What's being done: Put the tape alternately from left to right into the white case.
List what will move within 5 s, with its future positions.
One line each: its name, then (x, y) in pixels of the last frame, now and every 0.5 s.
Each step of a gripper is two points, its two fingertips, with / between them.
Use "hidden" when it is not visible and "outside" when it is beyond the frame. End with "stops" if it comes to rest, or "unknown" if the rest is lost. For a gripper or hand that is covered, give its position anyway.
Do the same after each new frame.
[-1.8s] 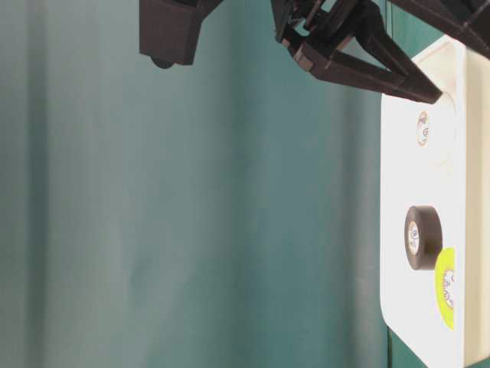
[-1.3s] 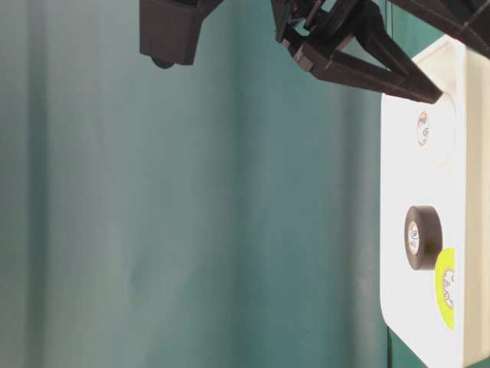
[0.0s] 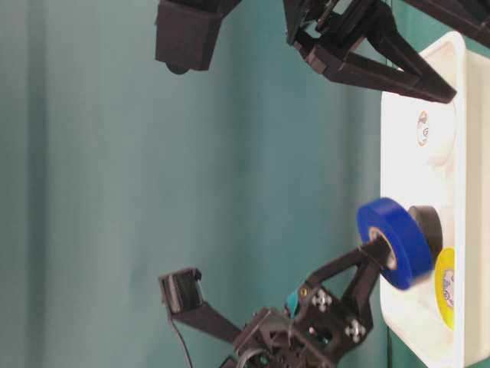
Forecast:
blue tape roll: (395, 243) (395, 218) (403, 208) (437, 195) (440, 195) stops
left gripper: (387, 239)/(390, 242) (387, 214)/(391, 216) (394, 204)/(399, 205) (392, 204)/(407, 201) (392, 206)/(407, 202) (395, 213)/(412, 210) (409, 239)/(438, 247) (424, 265)/(464, 284) (435, 286)/(485, 314) stops
right gripper: (453, 97)/(488, 55) (452, 98)/(488, 56) (452, 98)/(488, 56) (452, 98)/(488, 56) (454, 98)/(488, 56) (456, 98)/(488, 56) (456, 98)/(488, 56) (455, 99)/(488, 57) (459, 101)/(488, 59) (481, 112)/(488, 69) (488, 127)/(488, 85)

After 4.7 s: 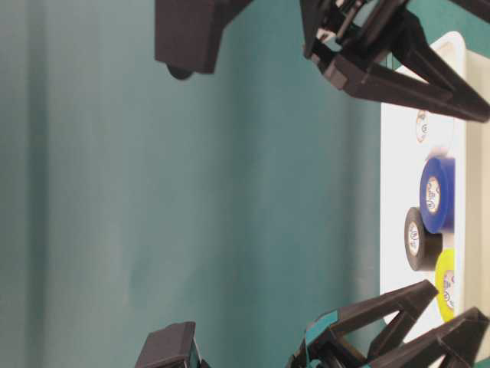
red tape roll: hidden hidden hidden hidden hidden (488, 182) (484, 149) (458, 133) (442, 124) (426, 116) (427, 110)
right gripper: (488, 116)/(488, 73) (488, 134)/(488, 92) (488, 138)/(488, 100) (488, 146)/(488, 116) (488, 145)/(488, 127) (488, 153)/(488, 138) (485, 130)/(488, 117) (453, 124)/(488, 110) (437, 119)/(469, 108) (422, 113)/(450, 106) (420, 107)/(448, 100)

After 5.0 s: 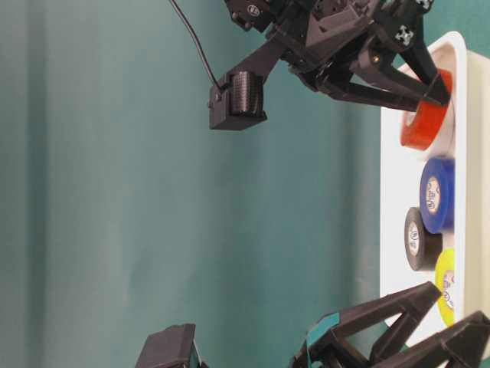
red tape roll: (426, 110) (457, 116) stops
left gripper: (437, 287)/(486, 316) (441, 289)/(488, 320) (443, 290)/(488, 321) (446, 293)/(488, 324) (455, 299)/(488, 334) (469, 315)/(488, 348) (482, 334)/(488, 360) (488, 349)/(488, 366) (488, 356)/(488, 366) (488, 364)/(488, 366) (488, 366)/(488, 366)
right gripper: (420, 107)/(448, 100) (413, 110)/(453, 99) (410, 111)/(453, 99) (408, 108)/(458, 84) (415, 109)/(471, 75) (421, 110)/(481, 72) (423, 110)/(483, 71) stops

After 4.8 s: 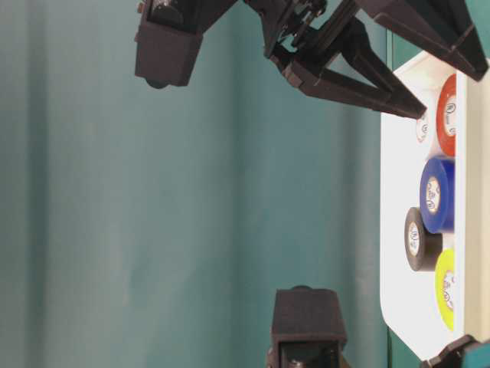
teal tape roll: hidden hidden hidden hidden (412, 285) (390, 289) (367, 292) (392, 290) (416, 287) stops
left gripper: (488, 366)/(488, 366) (488, 366)/(488, 366) (488, 360)/(488, 366) (443, 315)/(447, 320) (402, 280)/(408, 283) (381, 285)/(387, 288) (361, 290)/(365, 292) (362, 291)/(372, 292) (363, 293)/(380, 293) (383, 308)/(403, 316) (402, 323)/(426, 339)
right gripper: (423, 113)/(484, 74) (423, 113)/(484, 74) (423, 113)/(484, 74) (430, 107)/(487, 70) (435, 101)/(488, 66) stops

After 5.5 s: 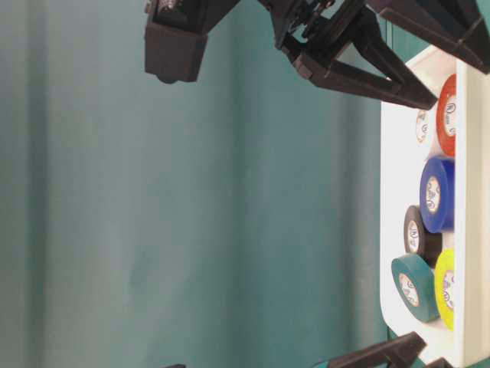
left gripper: (422, 337)/(449, 363) (422, 343)/(449, 366) (400, 352)/(427, 366) (378, 362)/(406, 366) outside outside outside outside outside outside outside
right gripper: (434, 104)/(488, 68) (430, 106)/(487, 69) (416, 95)/(472, 57) (395, 77)/(447, 36) (379, 63)/(428, 18) outside outside outside outside outside outside

